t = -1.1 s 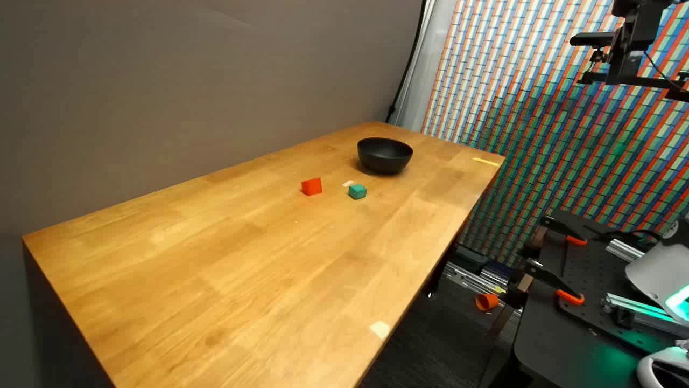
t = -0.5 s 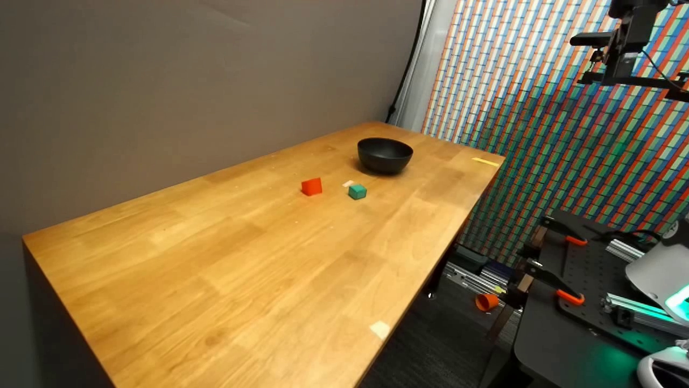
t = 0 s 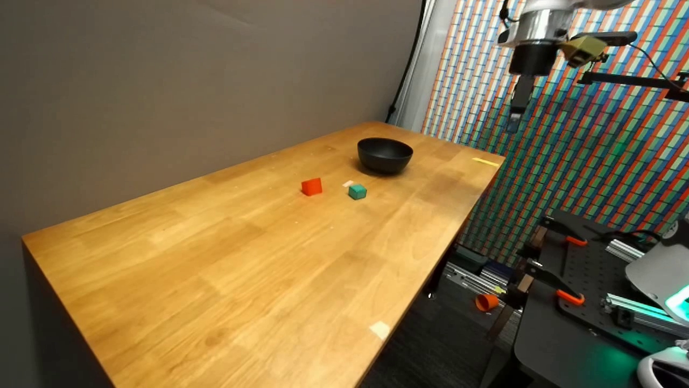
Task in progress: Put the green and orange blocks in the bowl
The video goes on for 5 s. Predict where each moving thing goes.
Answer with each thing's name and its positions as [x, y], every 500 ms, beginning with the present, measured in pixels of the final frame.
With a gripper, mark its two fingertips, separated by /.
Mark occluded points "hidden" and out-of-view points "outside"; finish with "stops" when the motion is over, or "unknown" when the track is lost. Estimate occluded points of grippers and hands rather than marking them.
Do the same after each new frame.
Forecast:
green block: [357, 191] [357, 191] [356, 191] [350, 193] [340, 196] [331, 199] [329, 199] [324, 200] [325, 200] [324, 200] [346, 166]
gripper: [512, 130]/[512, 133] [448, 164]/[444, 174] [387, 178]/[375, 188] [363, 179]/[347, 187] [363, 185]/[344, 192] [354, 189]/[334, 197] [342, 195]/[324, 202] [330, 195]/[316, 203] [328, 204]/[319, 213] [325, 207]/[320, 212] [349, 168]/[343, 175]

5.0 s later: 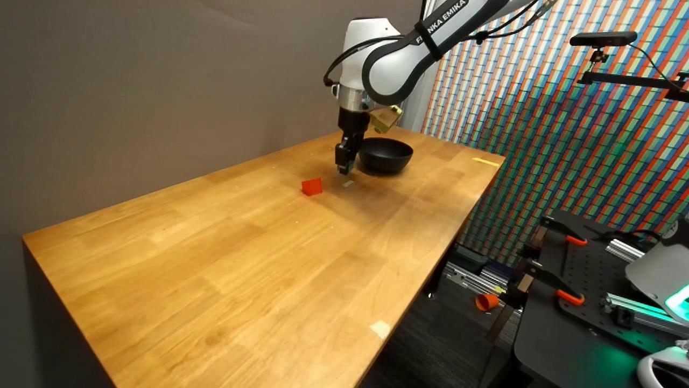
green block: [346, 166] [376, 142] [380, 149] [383, 159] stops
orange block: [312, 186] [312, 186] [312, 186] [312, 186] [312, 186] [312, 186] [313, 185] [319, 184] [338, 156] [355, 130] [369, 141]
gripper: [349, 168]/[343, 175] [381, 136]/[374, 143] [387, 148]/[371, 158] [360, 159]/[349, 160] [337, 188]/[326, 190] [315, 186]/[301, 194] [314, 187]/[302, 196] [322, 186]/[312, 193] [342, 154]/[332, 164] [356, 124]/[345, 133] [390, 116]/[373, 127]

